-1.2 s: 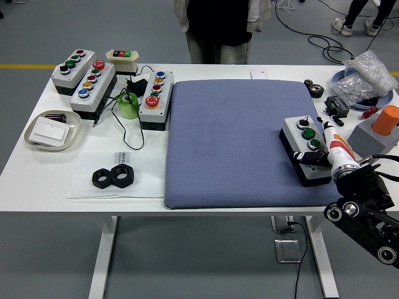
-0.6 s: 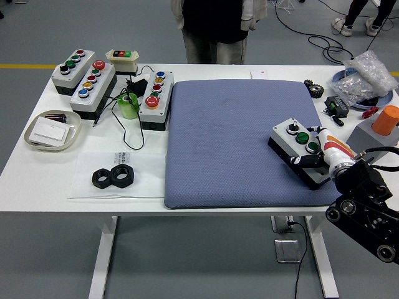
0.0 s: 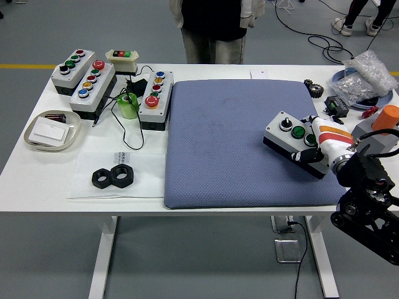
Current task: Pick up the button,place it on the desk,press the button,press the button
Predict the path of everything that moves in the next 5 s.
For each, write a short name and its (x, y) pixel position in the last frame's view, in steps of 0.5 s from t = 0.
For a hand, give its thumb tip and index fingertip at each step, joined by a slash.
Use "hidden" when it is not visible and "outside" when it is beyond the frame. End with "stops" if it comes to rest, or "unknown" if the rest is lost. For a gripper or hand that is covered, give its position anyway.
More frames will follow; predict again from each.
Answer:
grey control box with a selector switch, two green buttons and a red button: (297, 145) (262, 151) (252, 160) (251, 165) (252, 164) (253, 163) stops
white robot hand with orange and red stripes: (292, 156)/(301, 121) (259, 166)/(254, 127) (252, 176)/(238, 138) (252, 181)/(232, 142) (252, 178)/(233, 132) (253, 175)/(238, 127) (262, 175)/(247, 127) (266, 169)/(251, 120) (273, 161)/(262, 118) (285, 161)/(275, 135) (289, 167)/(277, 147)

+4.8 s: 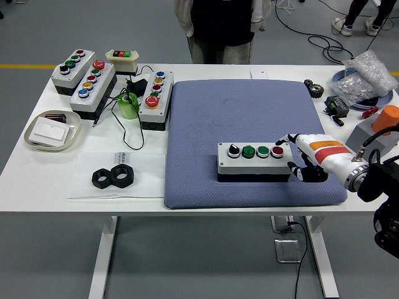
grey control box with a selector switch, two green buttons and a red button: (255, 162) (256, 163) (255, 162) (255, 162) (255, 162) (255, 162) (255, 162) (277, 148) (307, 143) (309, 148) (309, 148)
white robot hand with orange and red stripes: (289, 163)/(276, 144) (289, 173)/(279, 151) (288, 161)/(275, 143) (279, 164)/(266, 146) (277, 165)/(264, 148) (284, 131)/(273, 110) (330, 72)/(344, 41) (359, 94)/(354, 78) (355, 95)/(359, 80) (339, 104)/(357, 79) (324, 120)/(347, 85)
human hand: outside outside outside outside outside outside (244, 105)/(253, 115) (271, 116)/(259, 144) (316, 117)/(290, 136) (317, 95)/(296, 113) (321, 60)/(304, 70)

